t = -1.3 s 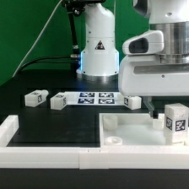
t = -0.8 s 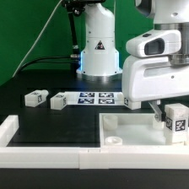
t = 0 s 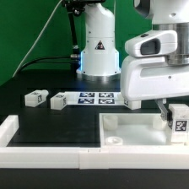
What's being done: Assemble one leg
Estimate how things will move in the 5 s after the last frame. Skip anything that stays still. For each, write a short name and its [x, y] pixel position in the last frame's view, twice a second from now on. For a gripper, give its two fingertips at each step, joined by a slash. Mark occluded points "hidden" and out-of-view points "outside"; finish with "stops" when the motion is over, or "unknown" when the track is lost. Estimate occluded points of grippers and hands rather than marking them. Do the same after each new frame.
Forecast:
white table leg with tags: [178, 126] [176, 126] [176, 127] [177, 127] [177, 127] [176, 127] [176, 127] [175, 127] [174, 127] [176, 127] [176, 127]
gripper: [171, 119]/[187, 118] [170, 119]/[186, 121] [174, 118]/[186, 122] [173, 116]/outside [166, 118]/outside [160, 122]/outside [167, 122]/[187, 119] [169, 121]/[185, 120] [167, 119]/[182, 122] [172, 118]/[180, 122] [173, 116]/[183, 124]

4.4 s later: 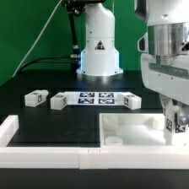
white table leg with tags: [175, 127] [176, 127] [177, 127] [177, 128] [176, 128] [174, 127] [175, 128] [176, 128] [175, 128] [173, 127] [171, 127]
white square tabletop: [145, 132] [145, 132] [145, 132] [145, 132] [145, 132] [144, 132] [144, 132] [145, 132] [144, 132] [143, 131] [141, 131]
gripper: [172, 118]/[180, 122] [175, 118]/[180, 123] [168, 116]/outside [160, 121]/outside [157, 123]/outside [167, 122]/[183, 121] [167, 121]/[184, 122] [169, 120]/[181, 123] [176, 119]/[177, 124] [174, 119]/[172, 124] [174, 117]/[169, 126]

